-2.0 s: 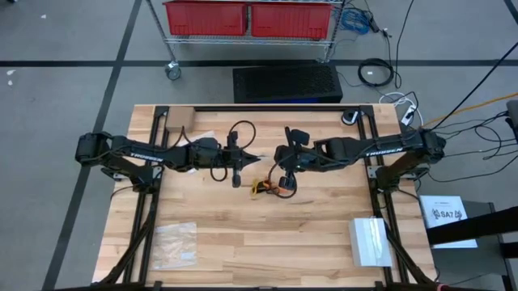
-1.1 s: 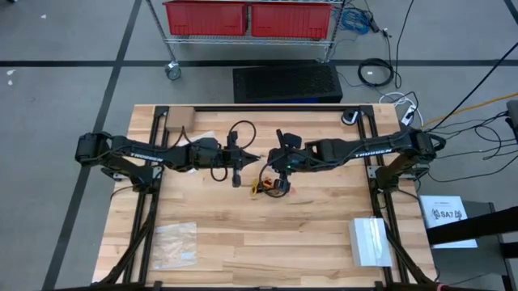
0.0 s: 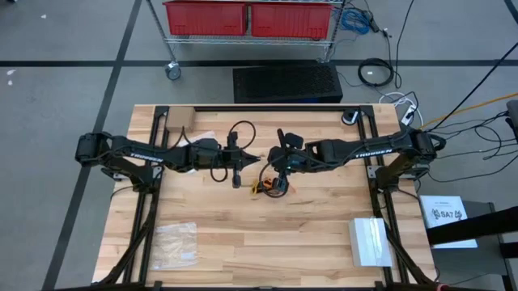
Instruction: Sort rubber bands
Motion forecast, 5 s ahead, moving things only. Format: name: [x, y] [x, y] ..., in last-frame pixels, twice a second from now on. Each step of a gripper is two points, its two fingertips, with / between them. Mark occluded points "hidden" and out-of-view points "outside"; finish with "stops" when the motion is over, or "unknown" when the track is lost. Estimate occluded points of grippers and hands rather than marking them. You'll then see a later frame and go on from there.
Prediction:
clear plastic zip bag: [274, 161] [274, 161] [274, 162] [274, 164] [274, 165] [271, 157] [265, 149] [253, 141] [246, 137] stops
robot's left gripper: [260, 159]/[260, 159] [260, 159]/[260, 159] [261, 160]/[261, 160] [261, 163]/[261, 163] [260, 163]/[260, 163] [259, 156]/[259, 156] [251, 144]/[251, 144] [234, 136]/[234, 136] stops
robot's right gripper: [271, 162]/[271, 162] [270, 162]/[272, 155] [268, 163]/[269, 163] [261, 163]/[261, 162] [265, 158]/[265, 158] [265, 161]/[268, 154] [279, 160]/[285, 150] [279, 162]/[285, 154] [273, 162]/[280, 156] [268, 165]/[275, 159] [270, 168]/[276, 161]

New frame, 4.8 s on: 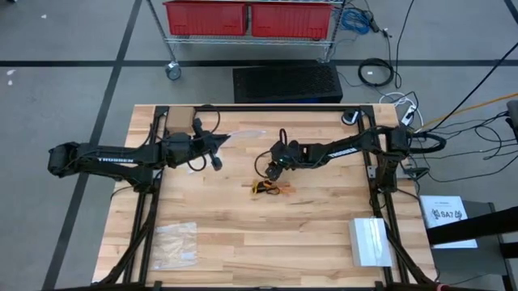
robot's right gripper: [269, 164]/[276, 157] [270, 167]/[276, 160] [272, 164]/[273, 163] [270, 164]/[270, 164] [268, 159]/[268, 159] [268, 169]/[272, 162] [267, 168]/[275, 159] [266, 171]/[270, 165] [266, 170]/[266, 170] [254, 161]/[254, 161] [253, 141]/[253, 141]

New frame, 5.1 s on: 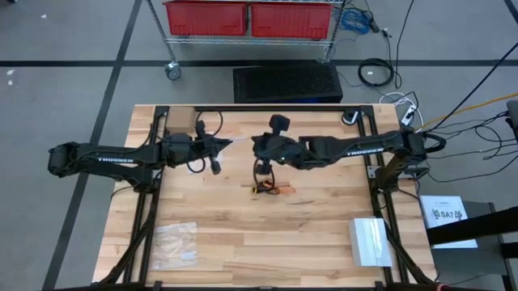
robot's right gripper: [253, 137]/[253, 137] [254, 131]/[254, 131] [254, 130]/[254, 130] [253, 140]/[253, 140] [250, 144]/[250, 144] [249, 146]/[249, 146] [249, 147]/[249, 147] [250, 148]/[250, 148] [249, 150]/[249, 150] [247, 151]/[247, 151] [248, 147]/[248, 147]

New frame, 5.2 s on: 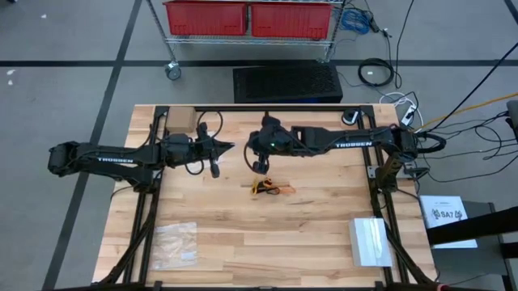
robot's right gripper: [248, 145]/[248, 145] [244, 145]/[244, 144] [247, 146]/[248, 137] [257, 185]/[256, 177] [258, 197]/[254, 188] [256, 194]/[253, 189] [256, 193]/[253, 188] [256, 193]/[254, 190] [248, 188]/[248, 188] [247, 176]/[247, 176] [251, 148]/[251, 148]

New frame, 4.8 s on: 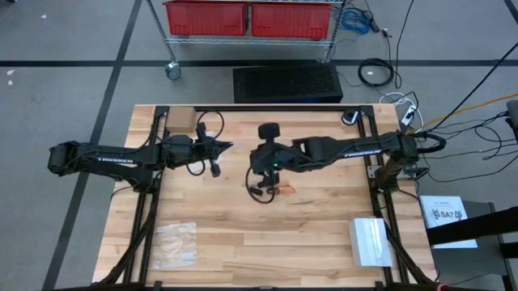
robot's left gripper: [232, 144]/[232, 144] [232, 144]/[232, 144] [233, 144]/[233, 144] [233, 144]/[233, 144] [233, 144]/[233, 144] [233, 144]/[233, 144] [233, 144]/[233, 144] [233, 144]/[233, 144] [233, 144]/[233, 144] [243, 147]/[243, 147] [246, 147]/[246, 147]
robot's right gripper: [252, 151]/[252, 151] [249, 146]/[249, 146] [247, 145]/[247, 145] [246, 149]/[246, 148] [246, 152]/[246, 145] [256, 152]/[256, 144] [272, 158]/[273, 152] [269, 156]/[272, 149] [266, 151]/[266, 151] [275, 144]/[275, 144] [279, 142]/[279, 142]

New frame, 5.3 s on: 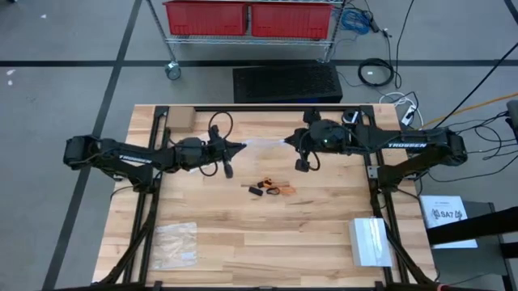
clear plastic zip bag: [264, 146] [261, 144] [258, 143] [257, 142] [259, 145] [243, 134] [237, 136] [242, 141] stops
yellow rubber bands: [261, 149] [258, 148] [255, 147] [252, 146] [249, 146] hidden hidden [236, 137] stops
robot's left gripper: [246, 145]/[246, 145] [246, 140]/[246, 140] [245, 144]/[245, 144] [241, 147]/[241, 147] [246, 147]/[246, 147] [239, 135]/[239, 135] [235, 127]/[235, 127] [251, 155]/[251, 157] [259, 153]/[261, 162] [247, 144]/[249, 152] [245, 140]/[246, 148]
robot's right gripper: [284, 140]/[284, 140] [280, 139]/[280, 139] [280, 139]/[280, 139] [276, 130]/[276, 130] [287, 129]/[289, 123] [286, 144]/[289, 138] [286, 146]/[289, 139] [291, 153]/[295, 147] [275, 158]/[281, 153] [262, 151]/[271, 147] [258, 150]/[261, 148]

